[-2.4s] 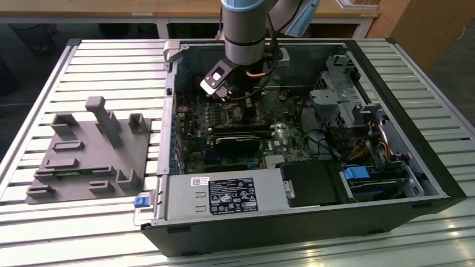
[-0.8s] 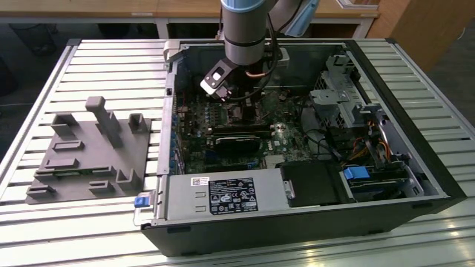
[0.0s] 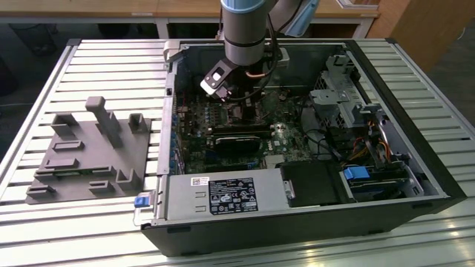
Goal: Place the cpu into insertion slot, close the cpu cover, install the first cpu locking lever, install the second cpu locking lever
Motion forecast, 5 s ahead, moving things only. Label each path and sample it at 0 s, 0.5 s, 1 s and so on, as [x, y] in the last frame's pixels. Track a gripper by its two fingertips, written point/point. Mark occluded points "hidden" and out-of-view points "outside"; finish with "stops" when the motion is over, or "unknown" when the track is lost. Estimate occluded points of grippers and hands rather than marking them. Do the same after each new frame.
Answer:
gripper: [246, 126]/[243, 111] [246, 125]/[244, 110] [246, 124]/[244, 108] [247, 122]/[244, 107] [246, 120]/[244, 109] [246, 117]/[245, 111] [245, 114]/[245, 114] stops

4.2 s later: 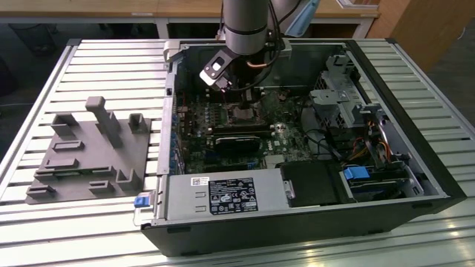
gripper: [245, 113]/[245, 113] [245, 113]/[245, 113] [245, 112]/[245, 112] [246, 111]/[245, 111] [246, 109]/[246, 109] [246, 106]/[246, 106] [246, 101]/[246, 101] [247, 101]/[247, 101] [247, 104]/[247, 104] [249, 105]/[249, 105] [255, 105]/[255, 105]

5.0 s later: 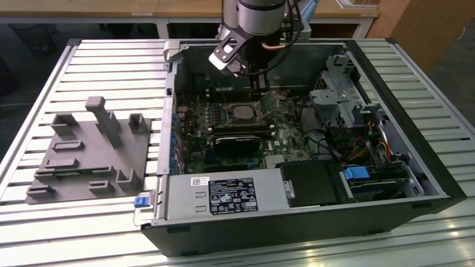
gripper: [255, 105]/[255, 105] [257, 104]/[257, 104] [258, 103]/[258, 103] [263, 103]/[263, 103] [265, 102]/[265, 102] [267, 101]/[267, 101] [269, 101]/[269, 101] [271, 101]/[271, 101] stops

